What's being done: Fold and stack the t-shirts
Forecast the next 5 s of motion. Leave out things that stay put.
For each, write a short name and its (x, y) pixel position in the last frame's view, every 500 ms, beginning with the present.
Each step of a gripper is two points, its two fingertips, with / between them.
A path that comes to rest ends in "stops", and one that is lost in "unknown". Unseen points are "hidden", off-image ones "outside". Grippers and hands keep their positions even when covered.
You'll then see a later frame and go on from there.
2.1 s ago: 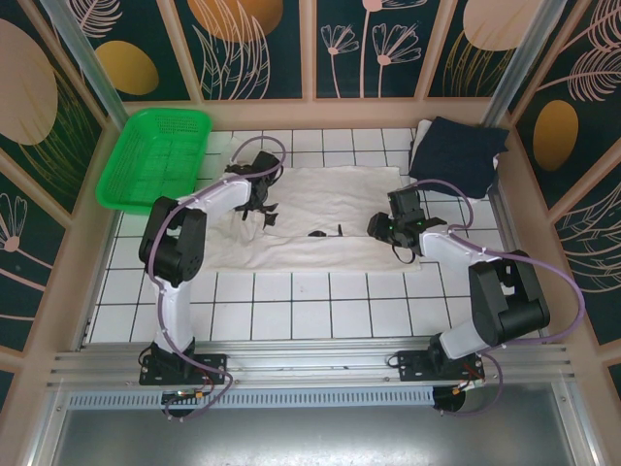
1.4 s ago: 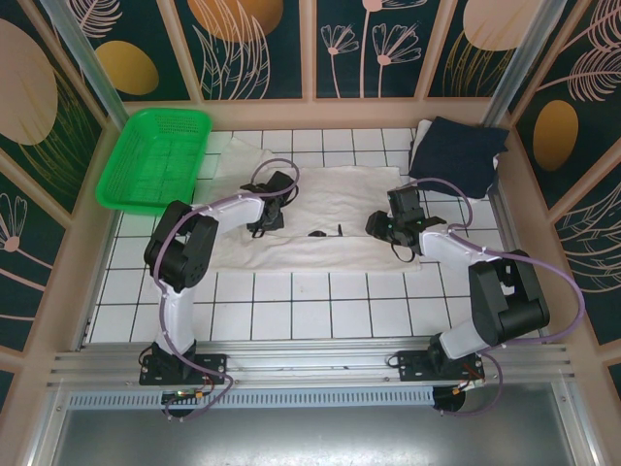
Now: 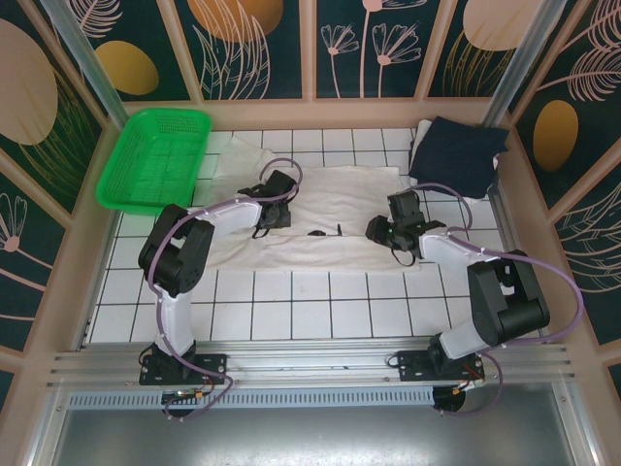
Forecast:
left gripper: (279, 226)/(285, 224) (267, 233)/(273, 230) (254, 240)/(260, 236) (245, 245)/(251, 242) (242, 250)/(248, 246) (240, 254)/(245, 250) (242, 213)/(250, 209) (245, 173)/(254, 168) (245, 157)/(252, 152) (241, 158)/(247, 154) (235, 162)/(240, 159)
right gripper: (368, 236)/(373, 240) (369, 242)/(374, 246) (371, 248)/(376, 252) (372, 252)/(377, 256) (374, 255)/(379, 259) (376, 257)/(380, 261) (378, 223)/(384, 227) (380, 189)/(387, 192) (382, 175)/(388, 179) (382, 176)/(387, 179) (384, 181)/(388, 183)

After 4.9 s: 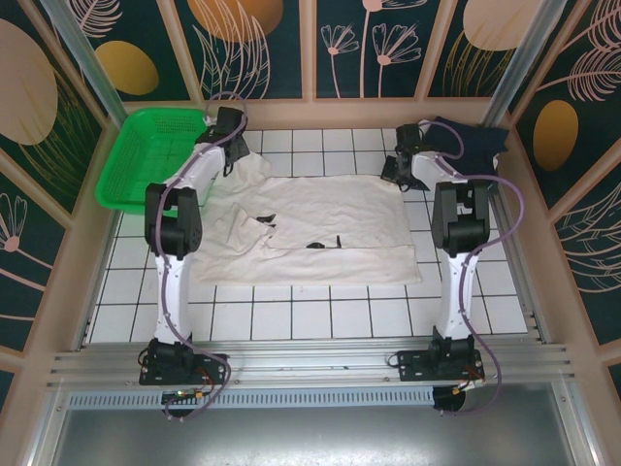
white t-shirt: (301, 227) (301, 230) (300, 246) (300, 246) (300, 246) (300, 245) (299, 241) (298, 237) (299, 240) stops
left gripper: (239, 158)/(244, 155) (222, 178)/(227, 175) (212, 226)/(216, 223) (211, 237)/(216, 234) (211, 248)/(216, 245) (211, 245)/(216, 242) (213, 222)/(218, 219) (214, 198)/(219, 196) (213, 202)/(218, 199) (217, 216)/(222, 213) (218, 217)/(223, 214)
right gripper: (382, 177)/(387, 180) (389, 196)/(394, 199) (397, 220)/(402, 223) (398, 221)/(403, 224) (399, 221)/(404, 224) (400, 217)/(405, 220) (402, 207)/(407, 210) (404, 196)/(409, 199) (404, 191)/(408, 194) (403, 202)/(409, 206) (387, 221)/(394, 226)

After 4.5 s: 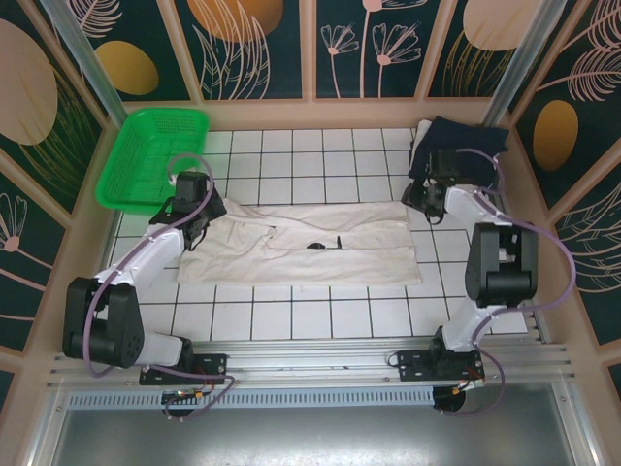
left gripper: (217, 216)/(222, 213) (218, 217)/(223, 214) (219, 217)/(224, 214) (219, 210)/(224, 208) (222, 180)/(227, 177) (225, 172)/(230, 169) (226, 174)/(231, 171) (225, 176)/(230, 173) (224, 173)/(229, 170) (224, 169)/(228, 166) (220, 187)/(225, 184)
right gripper: (403, 202)/(409, 206) (387, 221)/(394, 226) (387, 226)/(393, 229) (389, 218)/(394, 221) (401, 185)/(406, 188) (397, 205)/(403, 210) (390, 221)/(397, 225) (386, 221)/(391, 225) (387, 213)/(392, 216) (390, 202)/(395, 205) (392, 206)/(397, 209)

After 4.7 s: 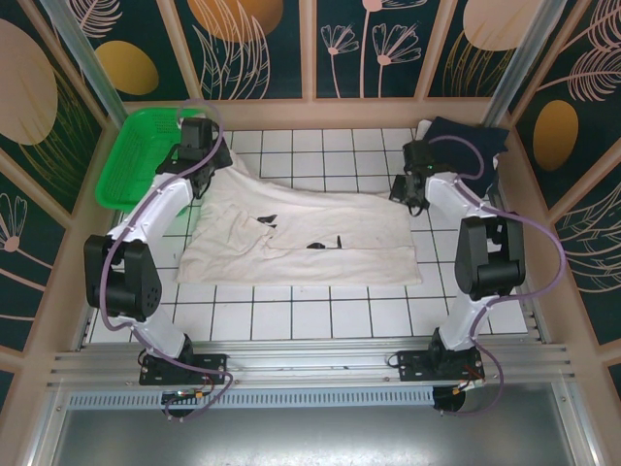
white t-shirt: (296, 233) (298, 238) (300, 244) (302, 249) (302, 250) (304, 250) (313, 246) stops
left gripper: (223, 167)/(228, 164) (218, 201)/(223, 198) (213, 235)/(218, 231) (208, 269)/(213, 265) (213, 258)/(219, 253) (224, 248)/(231, 243) (251, 241)/(256, 237) (250, 240)/(255, 236) (247, 248)/(253, 244) (258, 240)/(263, 236) (258, 239)/(263, 235)
right gripper: (391, 198)/(396, 201) (393, 212)/(398, 215) (396, 225)/(400, 228) (398, 239)/(403, 242) (391, 243)/(396, 246) (387, 244)/(392, 247) (395, 236)/(400, 240) stops

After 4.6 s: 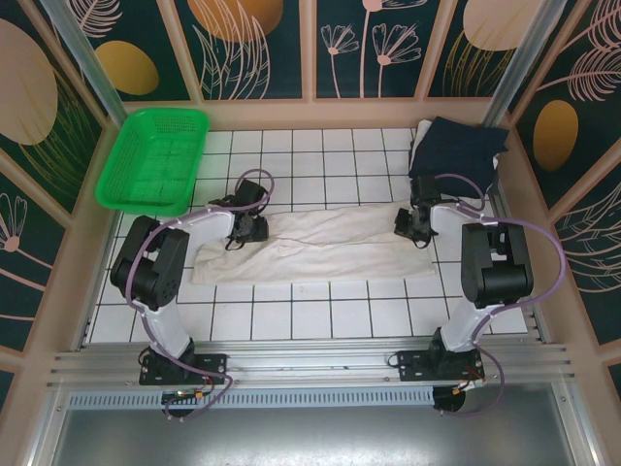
left gripper: (260, 239)/(265, 235) (258, 238)/(263, 235) (256, 238)/(261, 234) (253, 238)/(259, 234) (255, 245)/(261, 241) (257, 249)/(263, 245) (260, 247)/(265, 243) (261, 246)/(266, 243) (264, 258)/(269, 254) (277, 266)/(283, 260) (273, 251)/(280, 244)
right gripper: (396, 231)/(401, 235) (396, 231)/(401, 235) (396, 231)/(401, 235) (396, 231)/(401, 235) (395, 230)/(400, 234) (394, 229)/(399, 233) (394, 229)/(399, 233) (394, 229)/(399, 233) (394, 228)/(398, 232) (382, 226)/(388, 231) (373, 229)/(379, 234)

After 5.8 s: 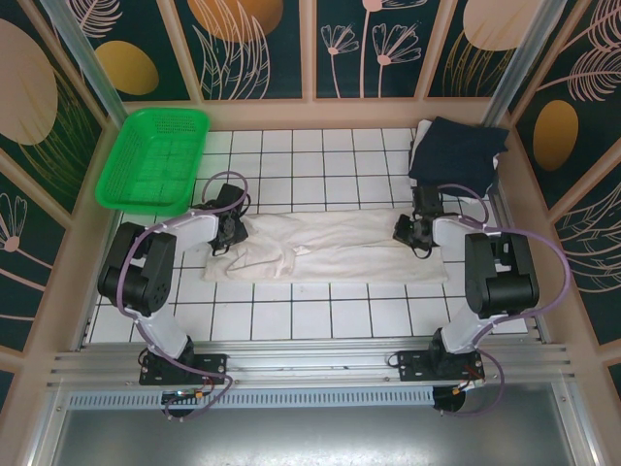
white t-shirt: (325, 247) (328, 249) (329, 247) (333, 241) stops
left gripper: (238, 241)/(244, 237) (232, 236)/(239, 232) (252, 235)/(259, 231) (268, 204)/(274, 200) (267, 178)/(273, 174) (262, 174)/(269, 171) (267, 174)/(274, 173) (269, 181)/(275, 181) stops
right gripper: (395, 237)/(400, 241) (397, 239)/(402, 243) (391, 232)/(396, 236) (392, 246)/(397, 250) (390, 249)/(395, 253) (387, 243)/(392, 247) (383, 245)/(388, 249) stops

